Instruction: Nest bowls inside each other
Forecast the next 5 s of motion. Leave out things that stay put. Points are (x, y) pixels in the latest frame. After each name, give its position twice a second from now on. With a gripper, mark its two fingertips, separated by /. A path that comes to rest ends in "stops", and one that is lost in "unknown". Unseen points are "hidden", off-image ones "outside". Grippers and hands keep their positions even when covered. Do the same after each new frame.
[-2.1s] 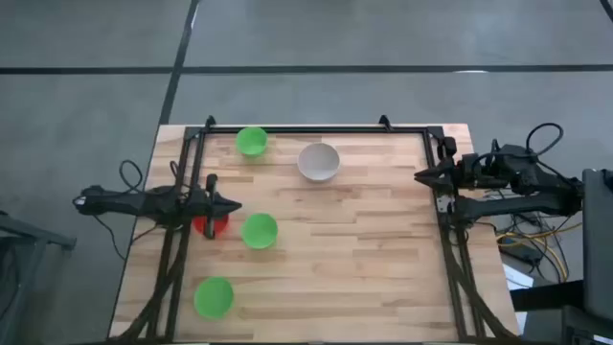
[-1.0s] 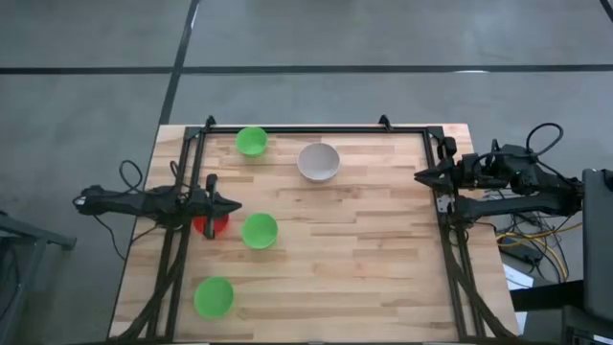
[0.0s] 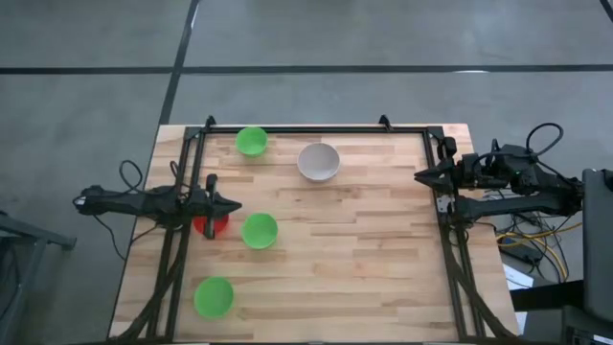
robot's left gripper: (244, 206)/(244, 207) (244, 206)/(244, 207) (244, 206)/(244, 207) (244, 206)/(244, 207) (244, 206)/(244, 207) (244, 207)/(244, 208) (244, 204)/(244, 205) (240, 196)/(240, 197) (239, 184)/(239, 185) (239, 172)/(239, 172) (244, 165)/(244, 166)

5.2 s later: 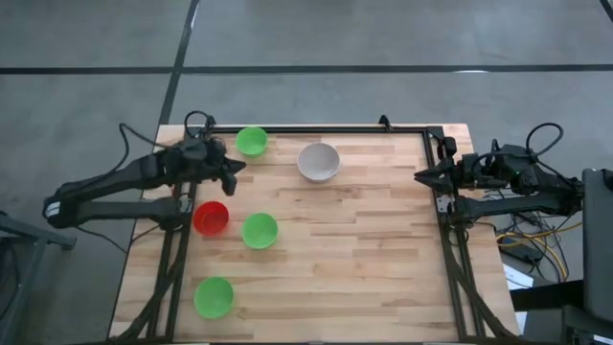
robot's left gripper: (243, 161)/(244, 161) (241, 151)/(242, 151) (245, 144)/(246, 145) (254, 135)/(254, 135) (257, 139)/(257, 139) (255, 138)/(258, 139) (256, 143)/(261, 143) (256, 147)/(263, 147) (260, 146)/(266, 148) (261, 149)/(266, 152) (262, 153)/(267, 155)

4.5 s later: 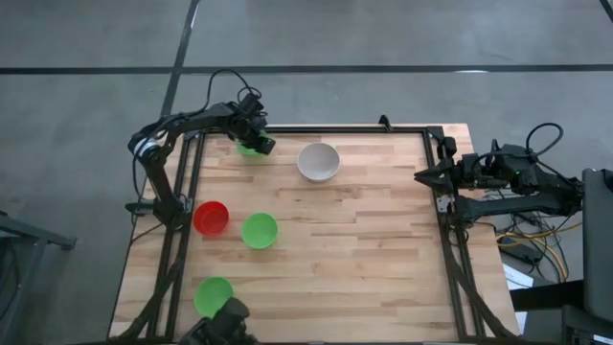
green bowl: (251, 142) (251, 142) (251, 142) (252, 141) (256, 137) (257, 129) (258, 121) (268, 113) (278, 110) (285, 116) (297, 124)
robot's left gripper: (261, 149)/(266, 152) (262, 153)/(267, 155) (263, 152)/(264, 153) (264, 150)/(265, 150) (267, 141)/(267, 141) (267, 133)/(267, 133) (266, 126)/(266, 126) (274, 122)/(274, 122) (282, 121)/(282, 121) (288, 128)/(288, 129) (299, 137)/(299, 137)

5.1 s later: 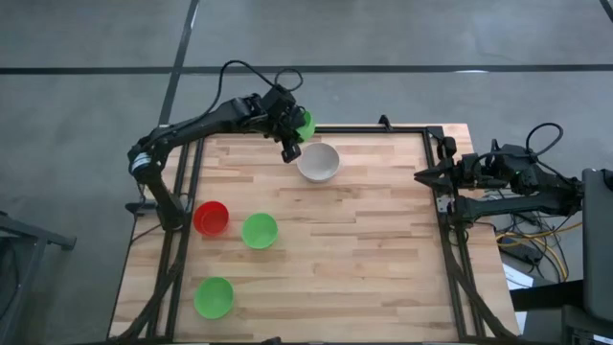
green bowl: (300, 126) (306, 135) (309, 143) (308, 142) (306, 142) (305, 142) (308, 144) (311, 147) (312, 150) (314, 153) (315, 157)
robot's left gripper: (301, 138)/(301, 139) (307, 147)/(307, 147) (311, 155)/(311, 155) (314, 156)/(314, 157) (307, 153)/(307, 153) (306, 154)/(307, 154) (311, 157)/(311, 157) (313, 157)/(313, 158) (311, 164)/(311, 164) (313, 166)/(314, 166) (317, 167)/(317, 168)

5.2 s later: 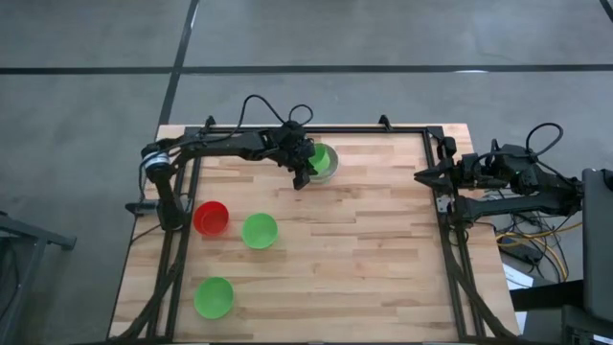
green bowl: (316, 158) (317, 159) (319, 163) (319, 163) (319, 163) (319, 163) (319, 163) (319, 163) (319, 163) (318, 165) (314, 173)
robot's left gripper: (317, 170)/(317, 171) (318, 171)/(318, 172) (317, 170)/(318, 173) (313, 165)/(315, 169) (305, 161)/(307, 163) (294, 151)/(297, 154) (290, 150)/(296, 154) (291, 155)/(297, 158) (294, 158)/(300, 161) (297, 162)/(302, 164) (298, 162)/(299, 162)

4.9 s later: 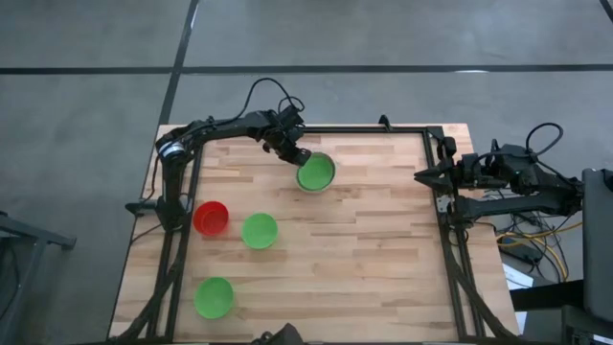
green bowl: (315, 172) (311, 176) (308, 172) (306, 170) (308, 170) (294, 163) (283, 163) (271, 164) stops
grey bowl: (315, 172) (311, 175) (309, 171) (306, 169) (308, 168) (294, 162) (283, 162) (271, 163) stops
robot's left gripper: (299, 162)/(299, 163) (295, 165)/(295, 165) (293, 159)/(293, 159) (290, 157)/(290, 157) (292, 156)/(293, 156) (276, 152)/(276, 153) (260, 158)/(261, 158) (250, 161)/(250, 161) (248, 163)/(248, 163) (249, 167)/(250, 167) (247, 168)/(252, 167)

